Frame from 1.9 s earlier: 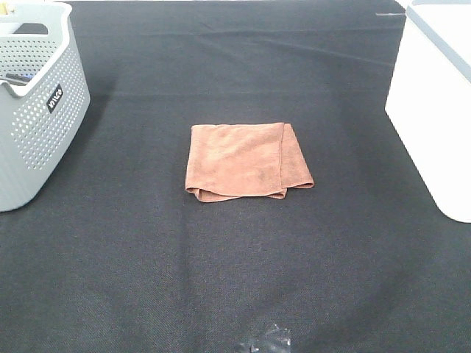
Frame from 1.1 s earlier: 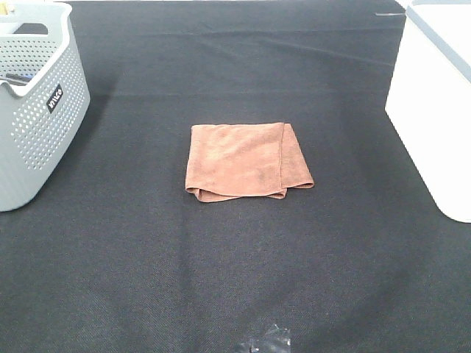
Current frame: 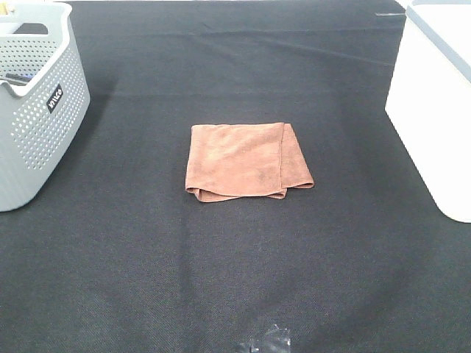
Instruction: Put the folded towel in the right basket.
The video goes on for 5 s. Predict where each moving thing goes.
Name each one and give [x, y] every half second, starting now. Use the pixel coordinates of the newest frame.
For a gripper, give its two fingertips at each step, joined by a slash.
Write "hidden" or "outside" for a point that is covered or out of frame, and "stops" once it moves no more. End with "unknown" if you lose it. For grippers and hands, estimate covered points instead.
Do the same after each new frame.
folded orange towel: [247, 160] [247, 160] [247, 160] [247, 160] [247, 160] [247, 160] [247, 160] [247, 160] [247, 160] [245, 161] [229, 162]
black robot gripper: outside outside outside outside outside outside [272, 115]/[323, 133] [277, 140]/[327, 153] [276, 147]/[324, 160] [248, 142]/[301, 155] [226, 150]/[266, 154]

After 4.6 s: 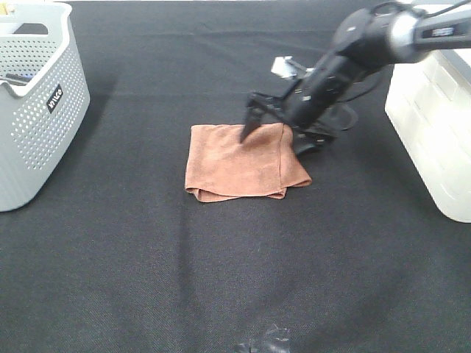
folded orange towel: [244, 161] [225, 162] [233, 150] [250, 90] hidden hidden hidden [470, 57] hidden hidden hidden
black robot gripper: [241, 141]/[296, 154] [222, 152]/[258, 154] [229, 136]/[251, 133] [244, 72]/[261, 66] outside outside outside outside outside outside outside

